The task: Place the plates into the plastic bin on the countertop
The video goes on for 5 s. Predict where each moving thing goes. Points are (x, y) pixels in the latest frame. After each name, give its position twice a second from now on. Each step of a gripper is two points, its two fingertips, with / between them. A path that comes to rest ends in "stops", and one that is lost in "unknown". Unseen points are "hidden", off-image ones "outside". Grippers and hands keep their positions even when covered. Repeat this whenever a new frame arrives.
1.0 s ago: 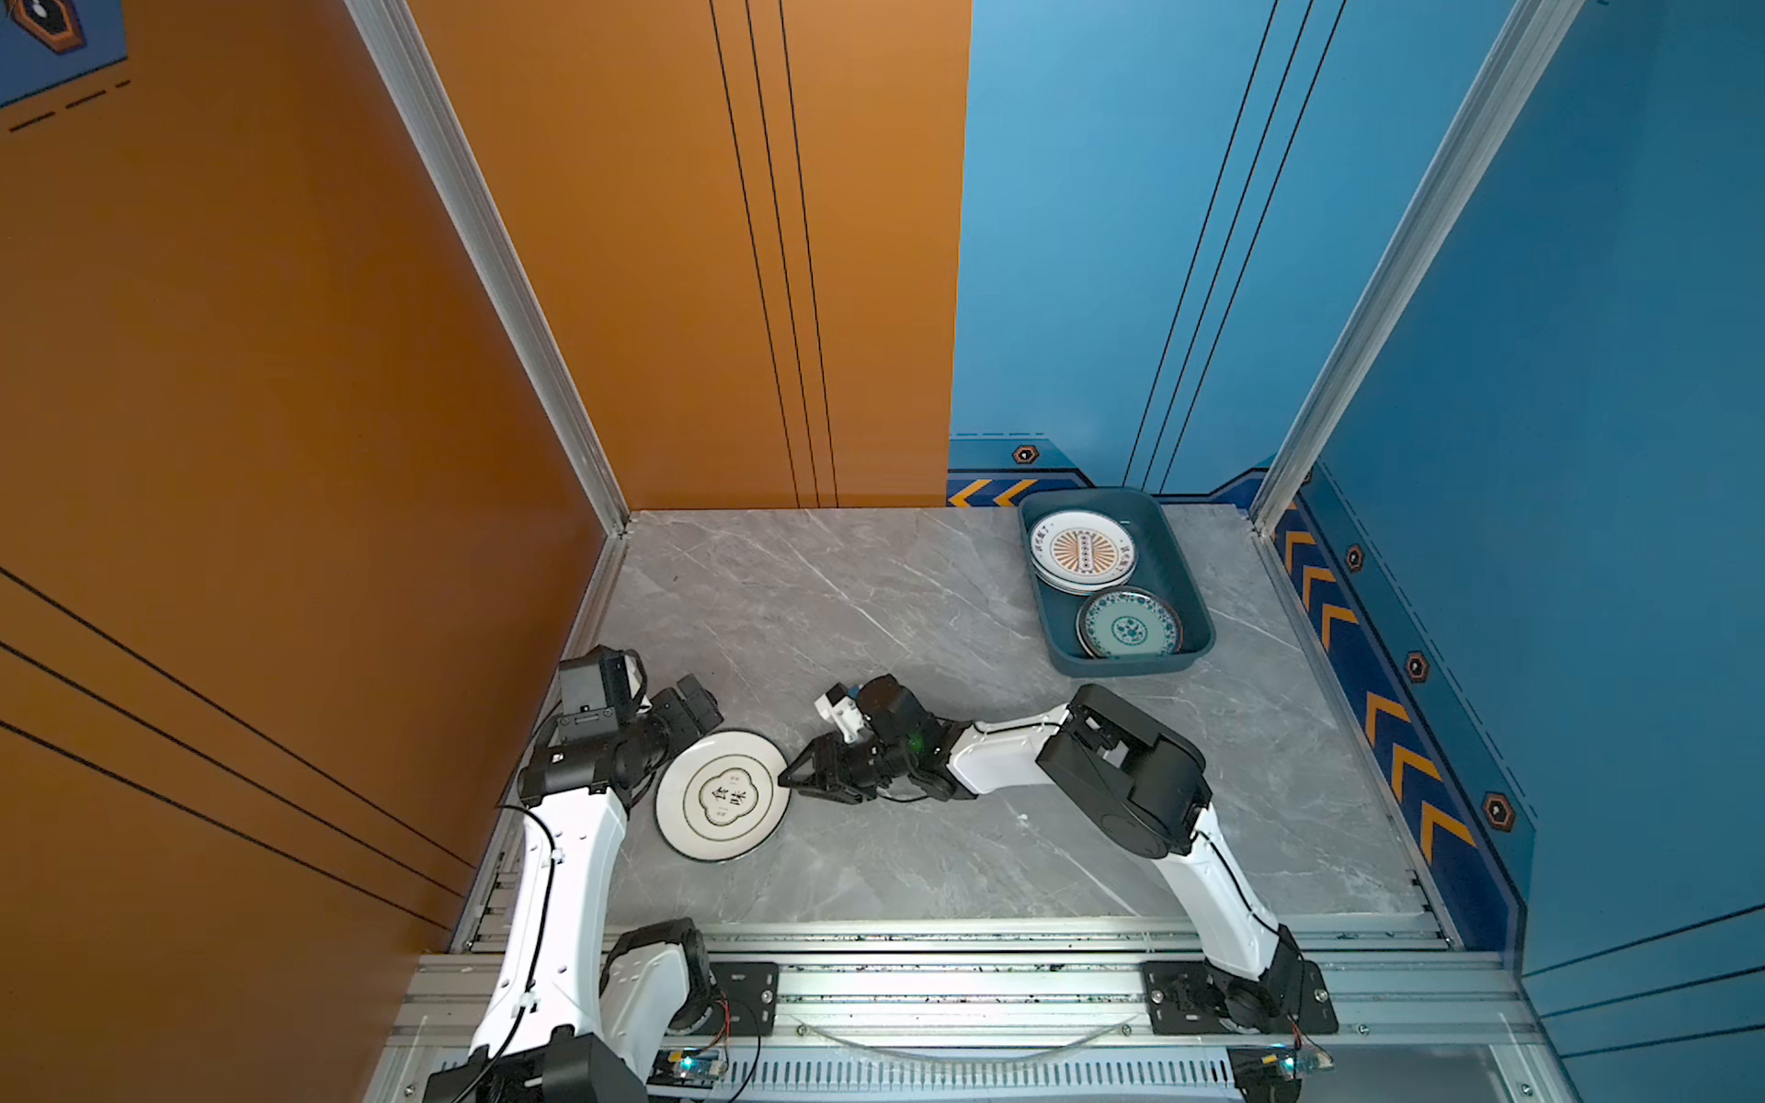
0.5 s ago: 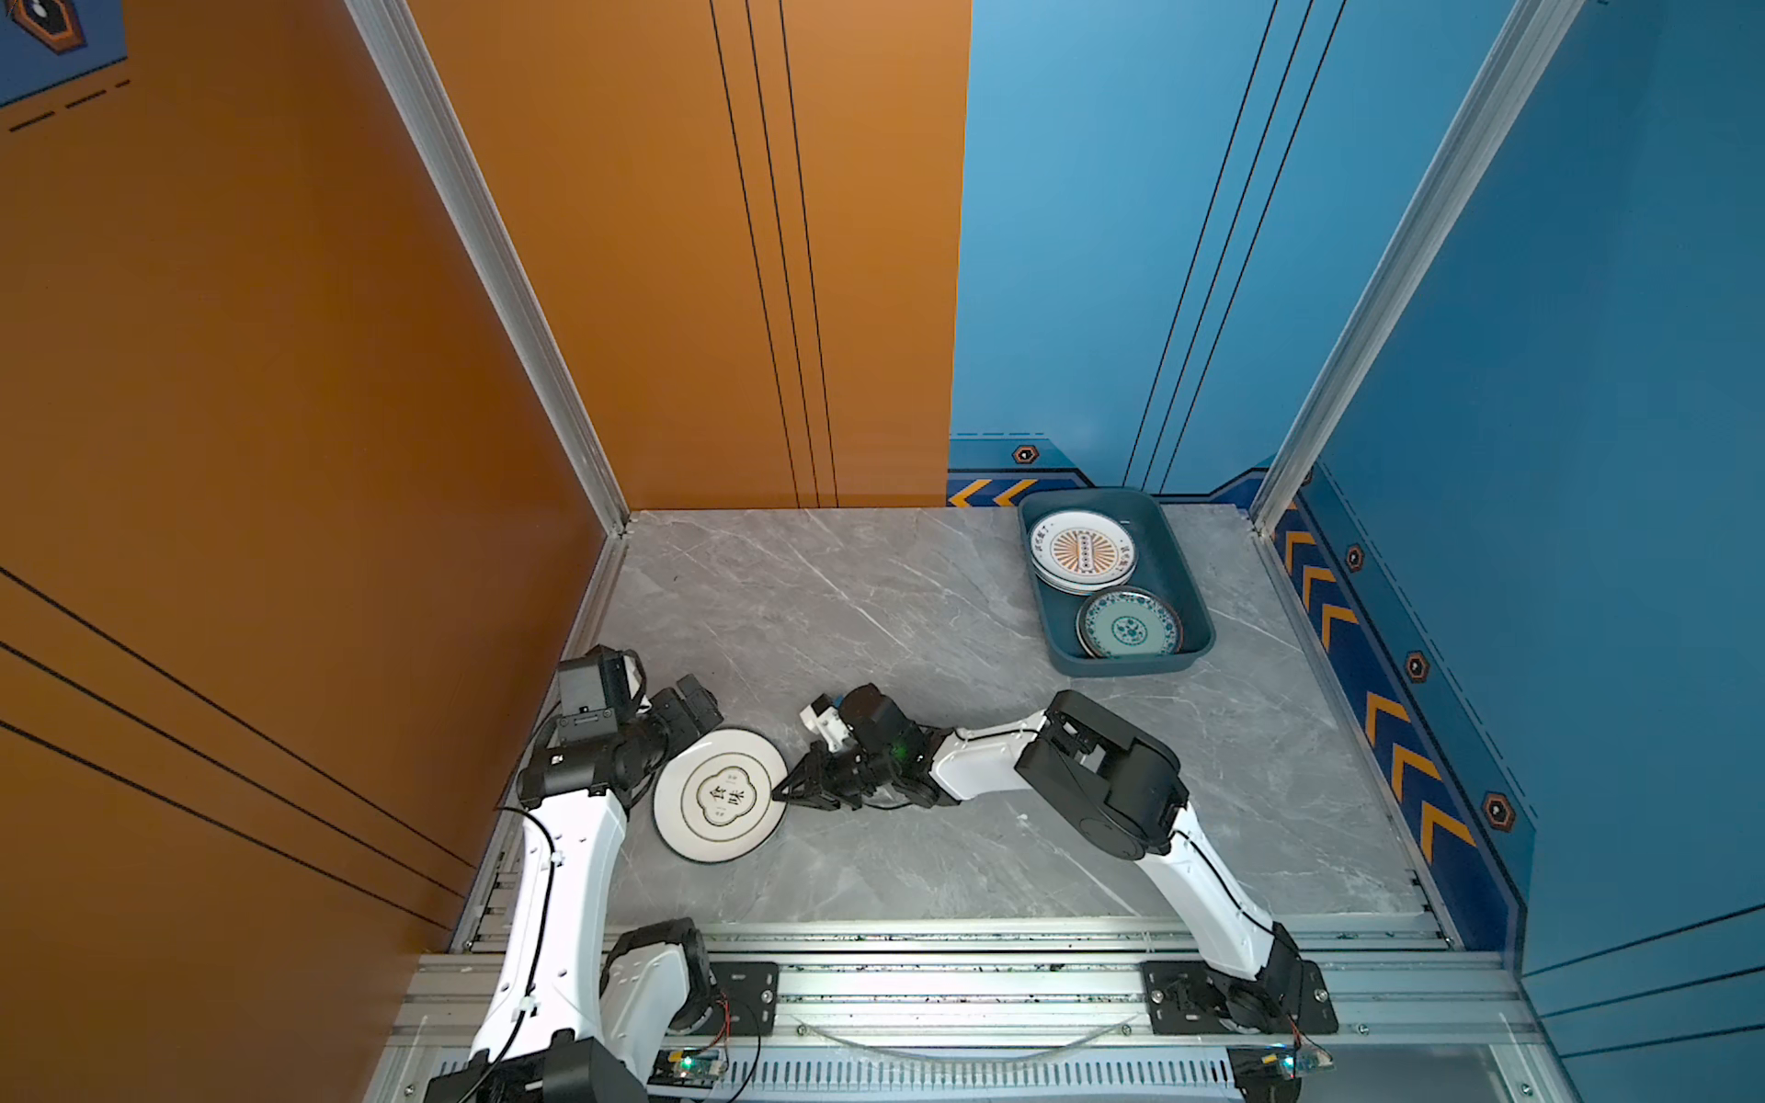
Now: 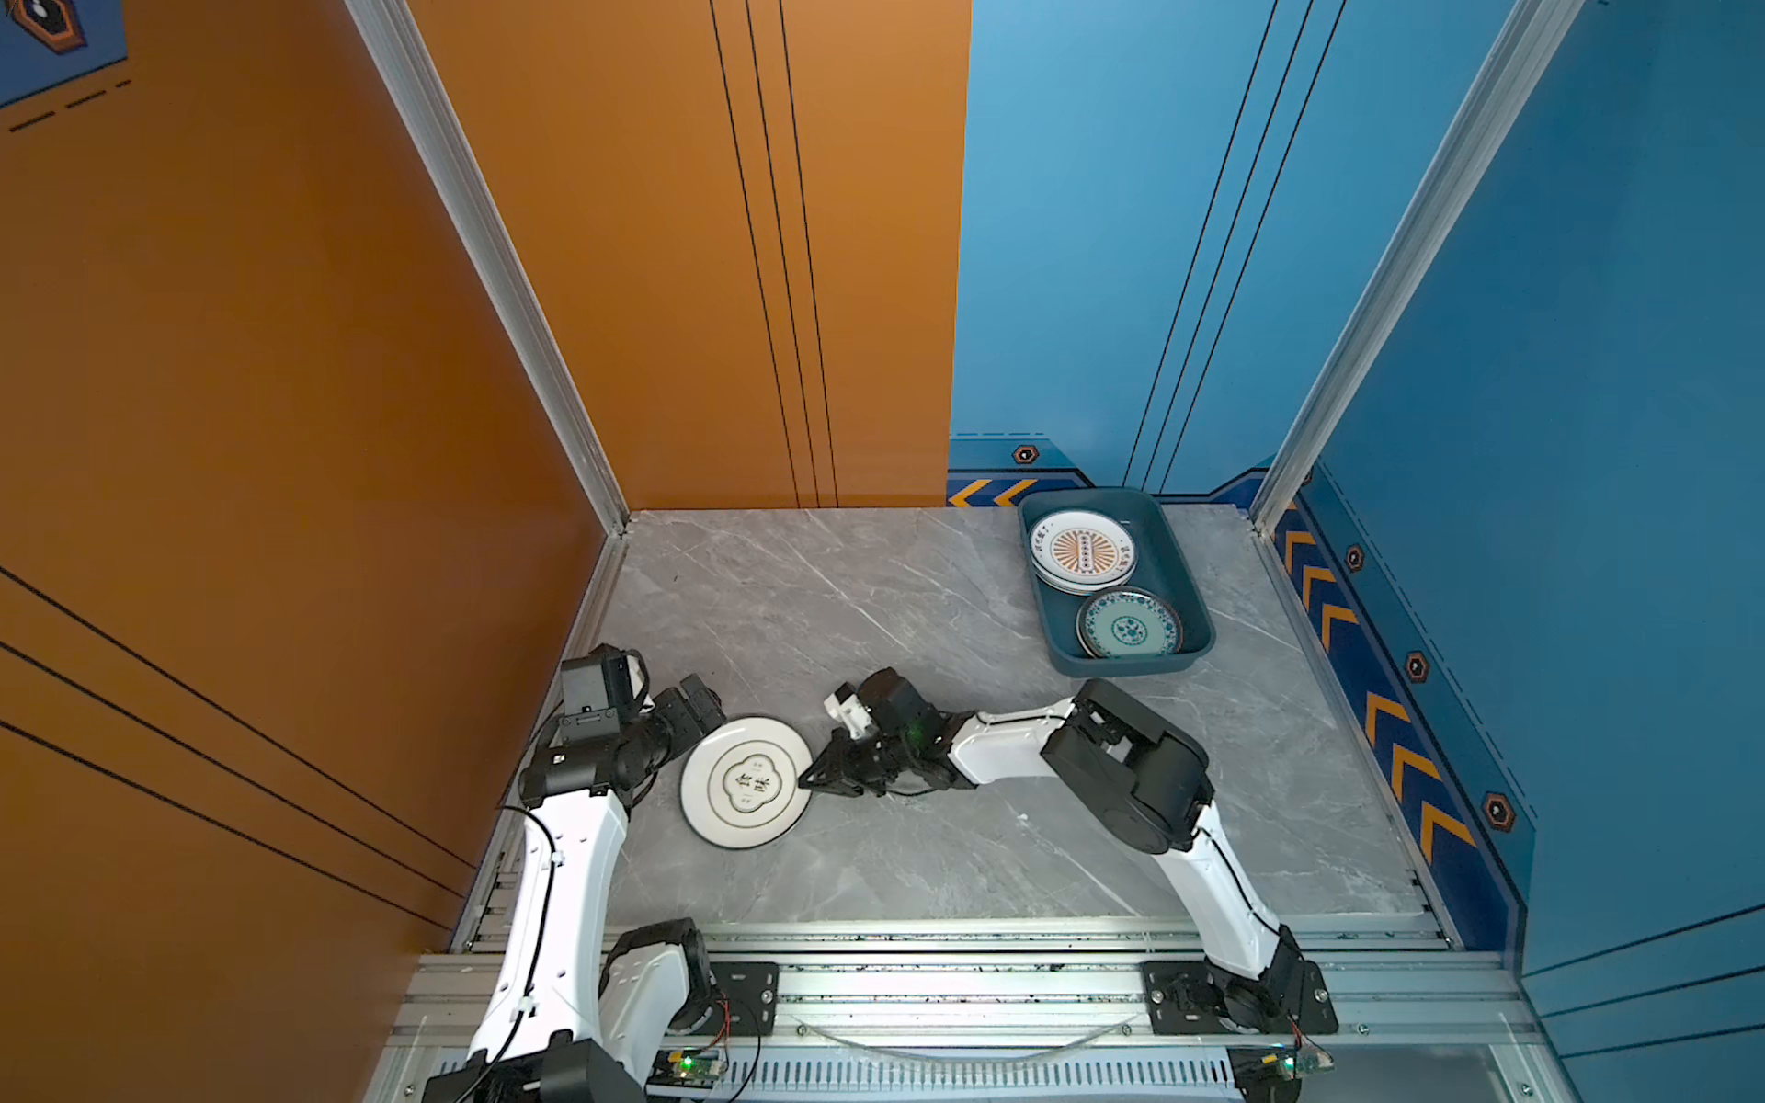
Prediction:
white plate with dark rim: (747, 780) (874, 675) (903, 649) (902, 641) (910, 633) (917, 638) (934, 621) (1031, 574) (1096, 546) (1106, 538) (1090, 544)
robot's left gripper: (657, 743)/(716, 700) (736, 694)/(783, 662) (820, 641)/(858, 622) (861, 630)/(873, 624) (870, 615)/(872, 614) (881, 620)/(883, 619) (880, 631)/(897, 619) (864, 649)/(901, 634) (855, 653)/(894, 638) stops
robot's right gripper: (803, 782)/(805, 783) (931, 676)/(933, 677) (959, 660)/(961, 662) (955, 654)/(957, 655) (957, 645)/(964, 651) (939, 636)/(949, 647) (945, 633)/(947, 635) (1088, 561)/(1090, 564) (1150, 550)/(1152, 553) (1127, 549)/(1129, 552) (1110, 549)/(1123, 565)

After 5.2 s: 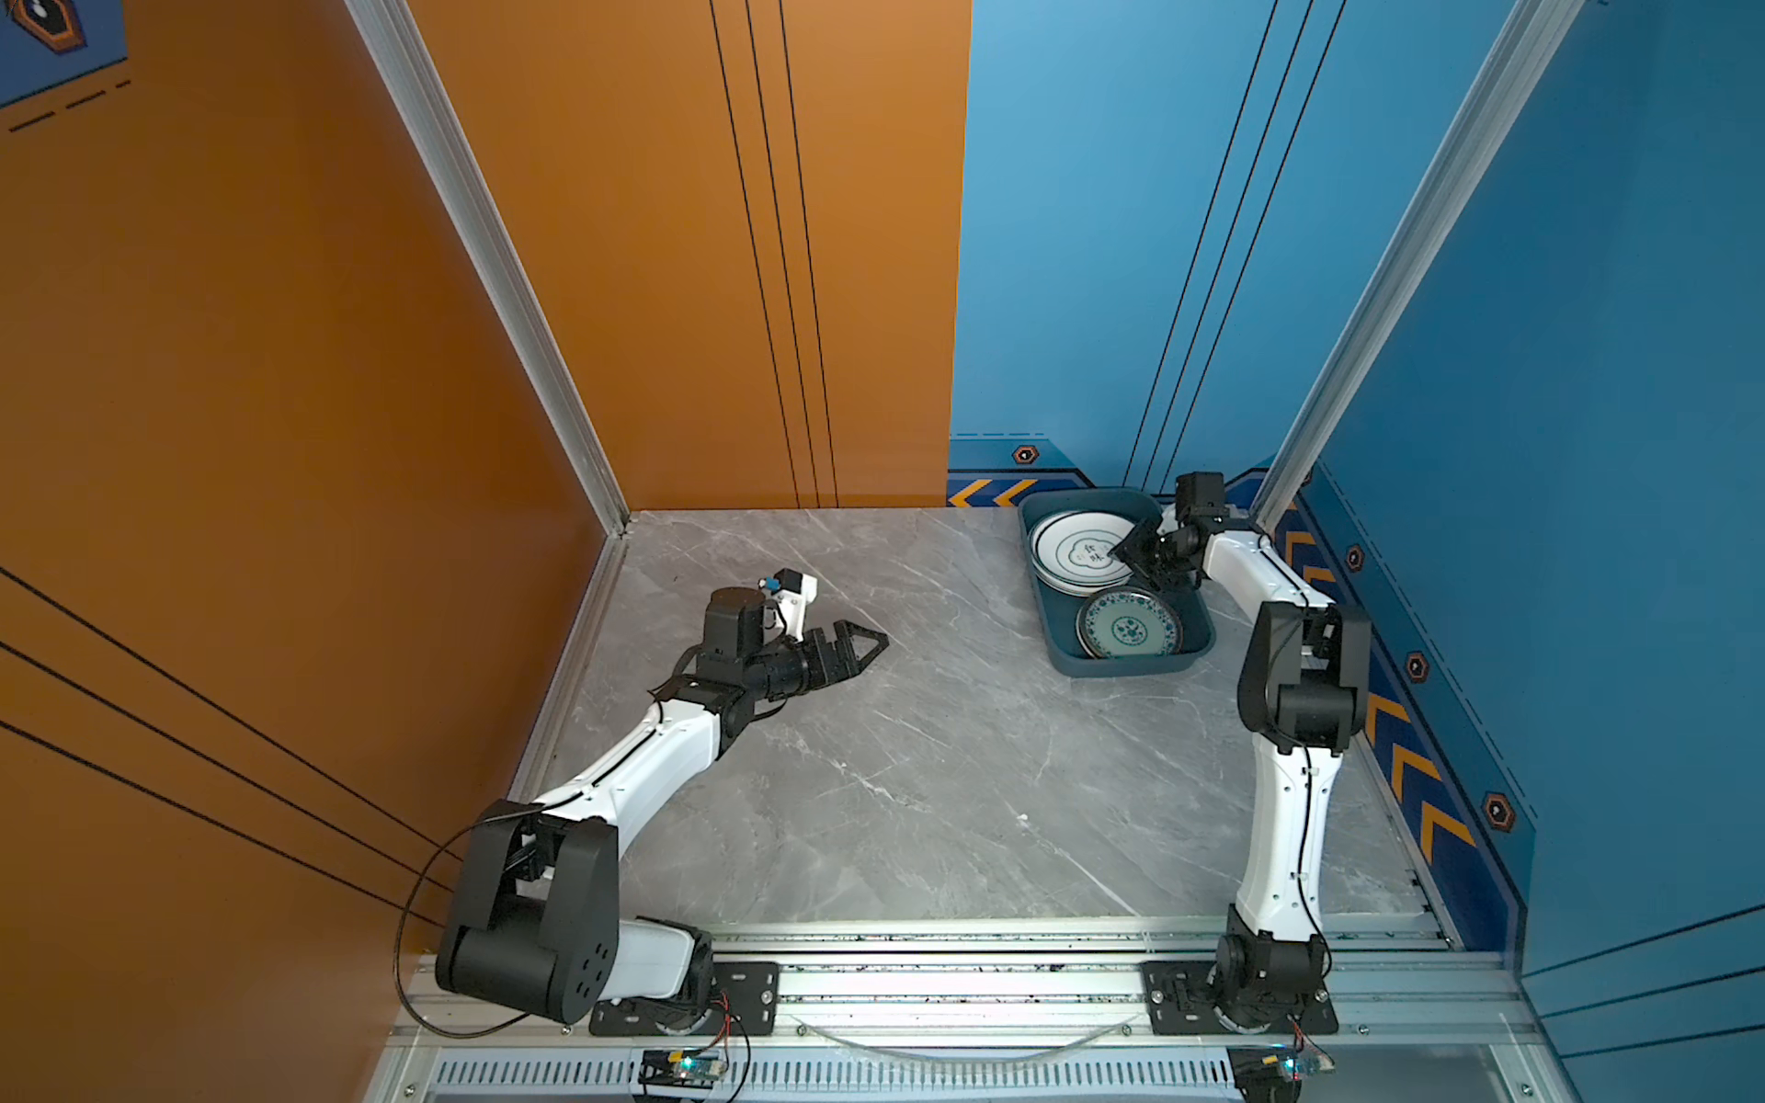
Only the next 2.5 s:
robot's left gripper: (845, 657)/(885, 641) (836, 663)/(879, 648) (705, 668)/(772, 658) (686, 689)/(752, 685) (692, 656)/(757, 652) (699, 664)/(764, 663)
robot's right gripper: (1110, 554)/(1128, 571) (1124, 568)/(1157, 582) (1186, 585)/(1264, 600) (1164, 662)/(1234, 677) (1149, 667)/(1218, 677) (1149, 667)/(1217, 677)

